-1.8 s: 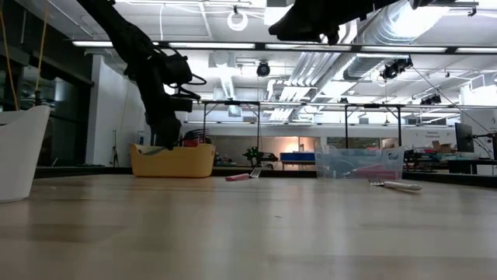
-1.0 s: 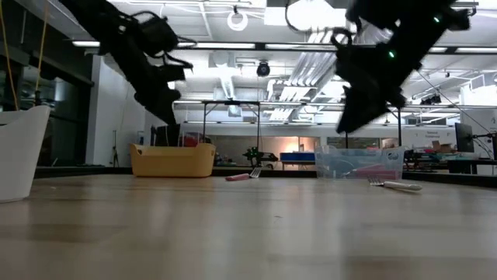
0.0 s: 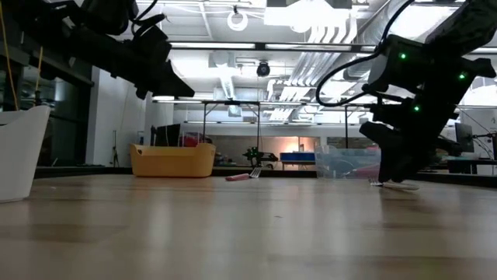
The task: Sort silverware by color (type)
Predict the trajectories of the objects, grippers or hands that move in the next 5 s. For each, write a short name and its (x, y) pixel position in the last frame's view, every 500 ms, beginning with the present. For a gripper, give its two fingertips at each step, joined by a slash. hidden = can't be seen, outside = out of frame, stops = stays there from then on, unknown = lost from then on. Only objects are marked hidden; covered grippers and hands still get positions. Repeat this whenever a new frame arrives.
white-handled fork: (394, 185) (397, 186) (403, 186) (409, 186) (407, 186) (390, 184) (366, 182) (345, 180) (338, 181) (332, 182) (322, 183)
robot's left gripper: (194, 94)/(194, 94) (194, 94)/(194, 94) (194, 94)/(194, 94) (194, 94)/(194, 94) (195, 93)/(195, 93) (195, 93)/(195, 93) (195, 93)/(195, 93) (200, 86)/(200, 86) (212, 93)/(212, 93) stops
robot's right gripper: (384, 184)/(395, 184) (380, 177)/(391, 178) (389, 185)/(401, 186) (395, 189)/(397, 189) (373, 180)/(373, 180) (374, 174)/(379, 175) (379, 191)/(381, 191) (302, 131)/(302, 131) (327, 154)/(327, 154) (321, 178)/(317, 176) (323, 191)/(323, 191)

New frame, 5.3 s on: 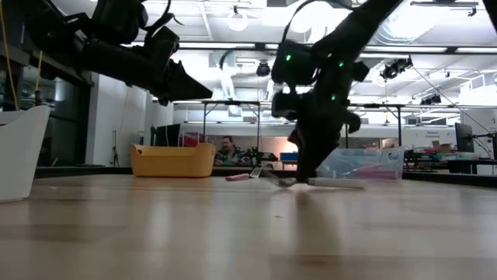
white-handled fork: (314, 183) (301, 181) (297, 181) (269, 141) (241, 101) (218, 61) (218, 22) (219, 14) (219, 12) (205, 12) (181, 10)
robot's left gripper: (212, 95)/(212, 95) (212, 91)/(212, 91) (212, 91)/(212, 91) (211, 91)/(212, 91) (213, 83)/(213, 83) (197, 60)/(197, 60) (200, 30)/(198, 24) outside outside outside outside
robot's right gripper: (301, 181)/(300, 181) (291, 173)/(291, 173) (293, 170)/(293, 169) (302, 187)/(301, 187) (256, 139)/(256, 139) (216, 61)/(217, 62) (214, 15)/(214, 17) (214, 7)/(214, 9) (214, 13)/(214, 14) (214, 11)/(215, 16) (213, 39)/(217, 45)

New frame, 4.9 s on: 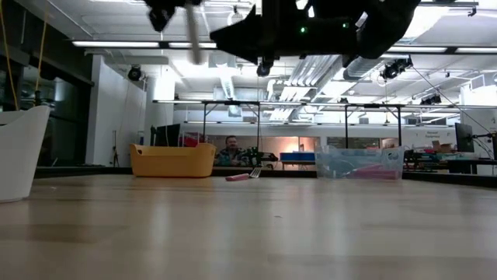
white-handled fork: (190, 12) (142, 2) hidden hidden hidden hidden hidden hidden hidden hidden hidden
robot's left gripper: outside outside outside outside outside outside outside (137, 95)/(136, 90) (224, 132)/(229, 130) (239, 158)/(247, 159) (233, 175)/(241, 177)
robot's right gripper: (212, 36)/(216, 44) (213, 39)/(216, 45) (214, 46)/(217, 51) (214, 50)/(218, 55) (214, 53)/(218, 57) (217, 61)/(221, 65) (219, 64)/(222, 68) (256, 71)/(257, 73) (267, 92)/(267, 92) (284, 70)/(284, 70) (285, 63)/(285, 63)

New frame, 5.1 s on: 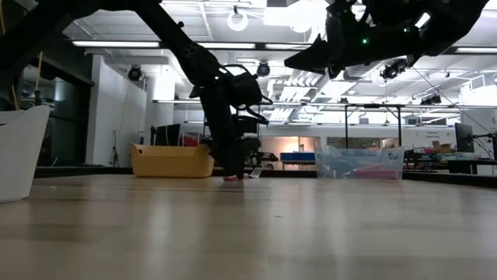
pink-handled fork: (242, 176) (243, 175) (252, 177) (250, 177) (247, 177) (251, 178) (251, 178) (273, 151) (294, 74) (304, 44) (299, 108)
robot's left gripper: (232, 175)/(239, 177) (227, 177)/(228, 178) (235, 151)/(235, 151) (243, 166)/(252, 167) (239, 178)/(249, 180) (237, 184)/(239, 185) (241, 181)/(242, 182) (261, 160)/(262, 159) (293, 78)/(294, 76) (303, 45)/(304, 42) (304, 44)/(304, 44)
robot's right gripper: (285, 63)/(285, 63) (285, 63)/(285, 63) (288, 76)/(288, 76) (287, 75)/(289, 77) (287, 75)/(289, 77) (288, 81)/(290, 83) (323, 132)/(324, 133) (330, 120)/(333, 126) (306, 76)/(315, 88) (305, 29)/(311, 41) (304, 19)/(304, 21)

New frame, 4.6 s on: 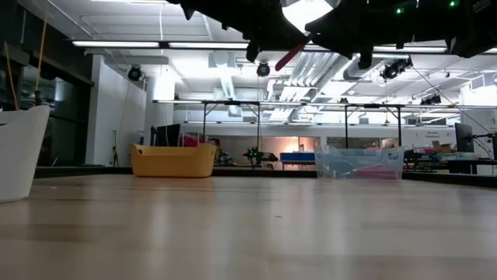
pink-handled fork: (306, 41) (298, 125) (290, 177) (286, 179) (287, 179) (288, 179) (298, 167) (307, 175) stops
robot's left gripper: (303, 45)/(304, 42) (304, 43)/(304, 43) (291, 76)/(292, 76) (261, 90)/(261, 90) (223, 73)/(223, 73) (219, 65)/(219, 65) stops
robot's right gripper: (305, 27)/(310, 38) (301, 19)/(301, 19) (307, 81)/(308, 82) (301, 132)/(309, 136) (275, 167)/(282, 168) (275, 180)/(279, 180) (283, 172)/(284, 172) (323, 121)/(323, 121) (304, 149)/(302, 148) (303, 174)/(302, 172) (302, 182)/(300, 181)

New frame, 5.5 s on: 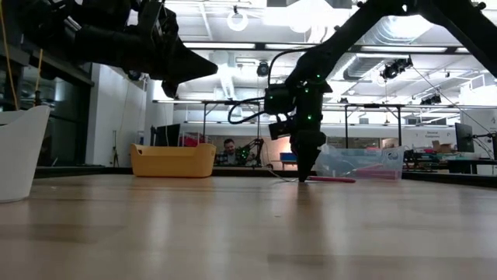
pink-handled fork: (312, 178) (322, 147) (339, 136) (357, 155) (363, 167) stops
robot's left gripper: (218, 69)/(218, 69) (218, 69)/(218, 69) (218, 69)/(218, 69) (207, 49)/(207, 49) (183, 42)/(183, 42) (151, 47)/(151, 47) (133, 46)/(133, 46) (124, 52)/(124, 52) (127, 55)/(127, 55) (131, 75)/(131, 75) (130, 79)/(130, 79)
robot's right gripper: (307, 185)/(307, 185) (303, 158)/(302, 158) (325, 126)/(325, 126) (346, 153)/(347, 153) (333, 133)/(334, 133) (311, 102)/(311, 102) (344, 87)/(344, 87) (368, 85)/(368, 85) (377, 84)/(377, 84) (377, 89)/(377, 89) (377, 89)/(377, 89)

